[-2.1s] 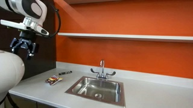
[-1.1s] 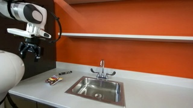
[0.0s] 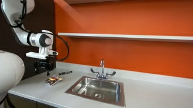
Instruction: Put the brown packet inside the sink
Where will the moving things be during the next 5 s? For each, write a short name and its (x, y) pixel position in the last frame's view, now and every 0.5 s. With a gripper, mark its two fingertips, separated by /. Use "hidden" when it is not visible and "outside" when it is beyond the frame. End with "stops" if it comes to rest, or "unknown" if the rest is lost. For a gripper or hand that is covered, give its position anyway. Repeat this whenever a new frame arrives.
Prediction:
brown candy packet: (54, 80) (54, 80) (54, 80) (54, 80) (54, 80) (54, 80) (54, 80) (55, 80) (55, 79) (54, 77) (54, 73)
gripper: (48, 75)/(38, 73) (51, 78)/(41, 76) (54, 79)/(45, 77) (56, 79)/(47, 77) (57, 80)/(48, 78) (57, 80)/(49, 78) (56, 80)/(52, 80) (55, 79)/(54, 79) (55, 79)/(54, 79) (55, 77)/(54, 77) (54, 72)/(54, 72)

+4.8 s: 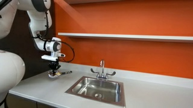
brown candy packet: (54, 74) (56, 72) (63, 73) (70, 74) (77, 76) (83, 79) (88, 82) (89, 87) (90, 90) (90, 90) (90, 92)
gripper: (54, 73)/(54, 73) (55, 71)/(54, 71) (62, 72)/(61, 72) (70, 74)/(70, 74) (77, 76)/(77, 75) (83, 78)/(82, 78) (87, 81)/(87, 81) (89, 86)/(89, 86) (89, 89)/(89, 89) stops

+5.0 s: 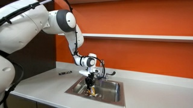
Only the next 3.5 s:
gripper: (90, 90)/(88, 89) (92, 90)/(87, 87) (91, 91)/(86, 88) (89, 90)/(83, 87) (86, 86)/(79, 83) (82, 82)/(73, 79) (74, 78)/(66, 76) (68, 78)/(58, 75)

